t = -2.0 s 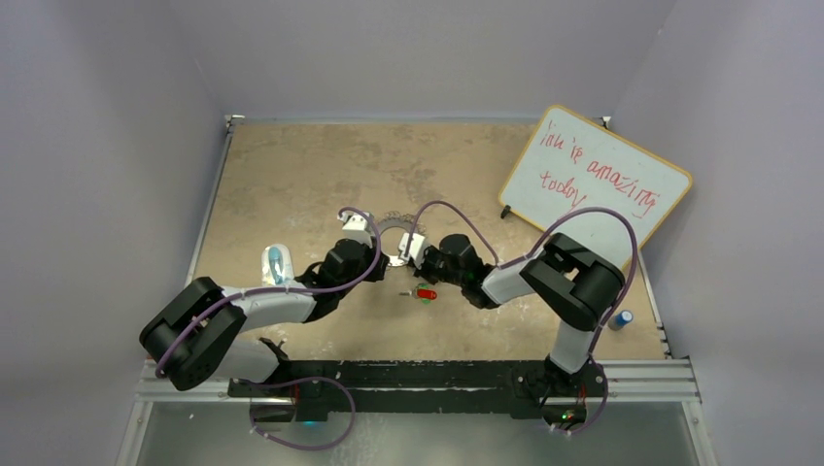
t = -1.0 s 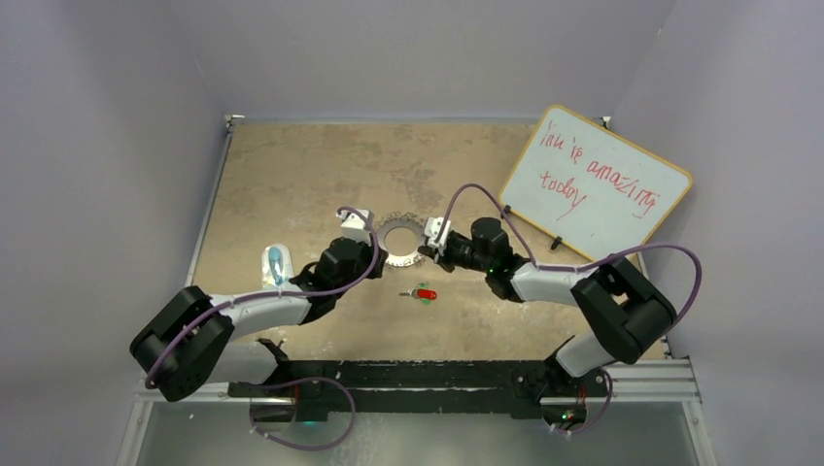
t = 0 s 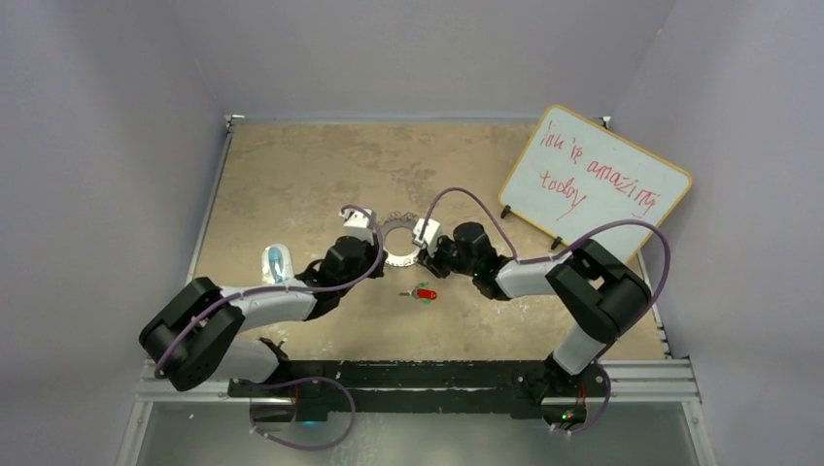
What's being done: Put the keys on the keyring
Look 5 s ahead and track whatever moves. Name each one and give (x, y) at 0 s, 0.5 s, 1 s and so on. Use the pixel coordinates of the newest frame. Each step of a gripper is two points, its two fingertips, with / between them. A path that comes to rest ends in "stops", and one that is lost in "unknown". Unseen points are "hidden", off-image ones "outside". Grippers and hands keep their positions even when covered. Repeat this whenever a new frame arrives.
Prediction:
large metal disc keyring: (400, 241) (402, 241) (400, 242) (394, 248) (391, 253) (390, 254) (390, 254) (390, 253) (392, 252) (398, 249) (400, 254)
robot's left gripper: (383, 252)/(386, 252) (411, 235)/(413, 235) (413, 247)/(414, 247) (402, 260)/(403, 260) (396, 255)/(399, 256) (392, 253)/(396, 254) (391, 252)/(396, 253) (391, 252)/(395, 252) (391, 251)/(395, 252) (390, 248)/(394, 249) (387, 246)/(391, 246)
robot's right gripper: (418, 259)/(422, 251) (425, 266)/(429, 259) (427, 265)/(433, 256) (420, 269)/(426, 260) (410, 276)/(416, 264) (404, 274)/(409, 262) (406, 276)/(411, 265) (404, 279)/(409, 266) (403, 277)/(409, 265) (411, 269)/(411, 269) (412, 265)/(412, 265)

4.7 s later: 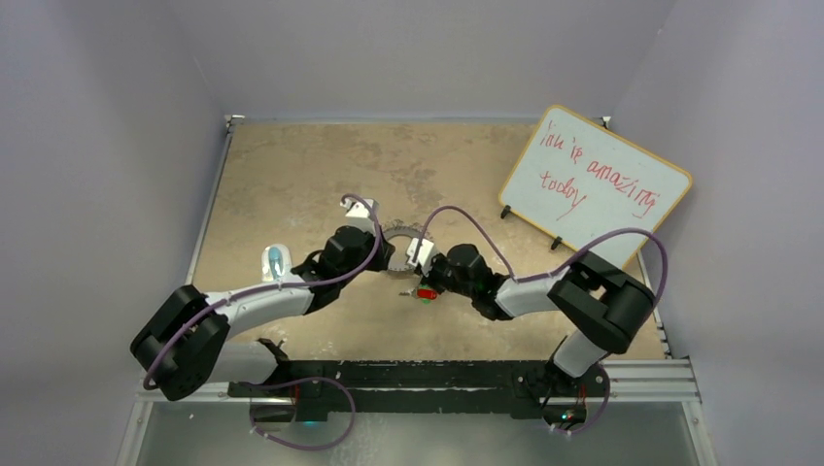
large metal disc keyring: (400, 248) (400, 257) (399, 264) (399, 263) (398, 263) (396, 263) (394, 263) (390, 259) (382, 251) (371, 241) (371, 241)
robot's left gripper: (389, 246)/(393, 247) (386, 246)/(390, 247) (392, 257)/(395, 258) (386, 249)/(390, 251) (356, 239)/(362, 240) (354, 251)/(360, 250) (357, 258)/(362, 258) (361, 258)/(366, 258) (361, 250)/(377, 250) (359, 249)/(384, 250) (347, 245)/(369, 240)
robot's right gripper: (415, 269)/(415, 269) (411, 271)/(411, 271) (408, 288)/(408, 288) (405, 289)/(409, 268) (416, 233)/(441, 216) (417, 249)/(443, 242) (397, 234)/(406, 232) (392, 225)/(410, 218) (408, 245)/(410, 245) (397, 233)/(407, 229) (403, 243)/(419, 235)

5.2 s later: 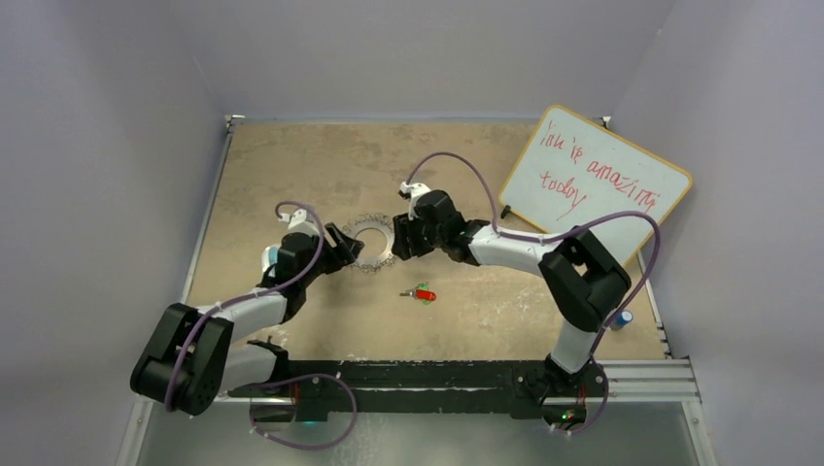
robot's left gripper: (343, 250)/(361, 243) (343, 254)/(359, 246) (345, 253)/(361, 246) (348, 252)/(363, 247) (350, 254)/(363, 250) (354, 259)/(367, 254) (363, 261)/(368, 259) (366, 258)/(370, 257) (369, 262)/(371, 262) stops
robot's right gripper: (393, 250)/(408, 243) (376, 260)/(384, 256) (379, 262)/(382, 261) (374, 264)/(381, 260) (374, 261)/(380, 257) (373, 262)/(381, 257) (374, 265)/(377, 263) (382, 265)/(384, 263) (381, 264)/(384, 262) (379, 271)/(390, 262) (380, 274)/(390, 263)

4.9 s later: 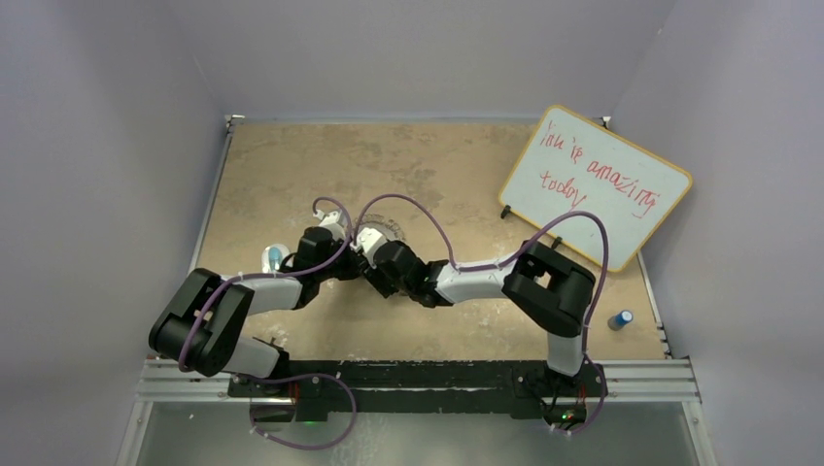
robot's left gripper: (371, 263)/(372, 263) (370, 263)/(371, 263) (370, 263)/(371, 262) (371, 263)/(372, 263) (373, 262)/(374, 262) (366, 263)/(368, 262) (355, 263)/(365, 264) stops

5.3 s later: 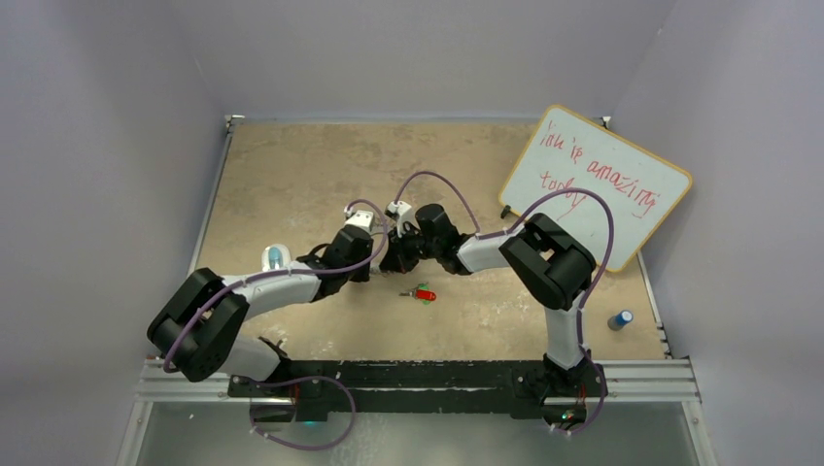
large metal disc keyring: (379, 248) (380, 248) (380, 248) (380, 248) (377, 248) (377, 248) (377, 248) (378, 251) (381, 254) (384, 253) (392, 259)
robot's left gripper: (359, 265)/(368, 267) (371, 266)/(380, 268) (371, 264)/(378, 265) (365, 263)/(370, 264) (354, 262)/(360, 262) (356, 262)/(361, 262) (357, 262)/(361, 262) (358, 260)/(362, 260) (361, 254)/(364, 254) (368, 245)/(369, 246) (374, 253)/(380, 256)
robot's right gripper: (380, 266)/(380, 266) (380, 267)/(380, 267) (380, 267)/(380, 267) (381, 269)/(385, 264) (374, 283)/(379, 276) (375, 279)/(378, 274) (373, 277)/(375, 275) (379, 281)/(379, 281) (381, 280)/(381, 280) (389, 266)/(389, 266) (395, 278)/(395, 278)

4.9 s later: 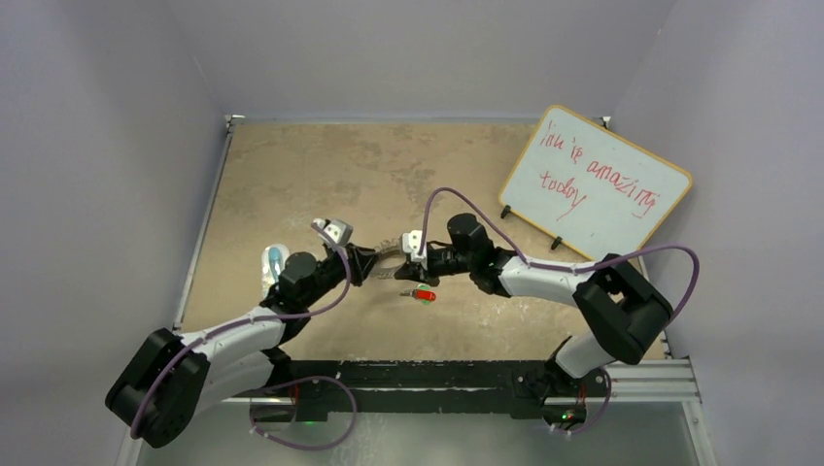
large metal disc keyring: (391, 259) (396, 261) (401, 262) (403, 264) (404, 269) (404, 276) stops
robot's left gripper: (375, 249)/(380, 252) (385, 256)/(390, 264) (401, 264)/(402, 273) (409, 264)/(409, 272) (407, 269)/(406, 276) (403, 260)/(403, 267) (371, 247)/(385, 260) (339, 249)/(375, 256) (338, 249)/(373, 249) stops
robot's right gripper: (394, 276)/(394, 276) (403, 277)/(403, 277) (411, 276)/(411, 276) (413, 279)/(413, 279) (413, 280)/(413, 280) (411, 271)/(411, 271) (417, 268)/(432, 236) (430, 245)/(461, 228) (405, 292)/(422, 281) (400, 313)/(410, 308) (405, 308)/(413, 306)

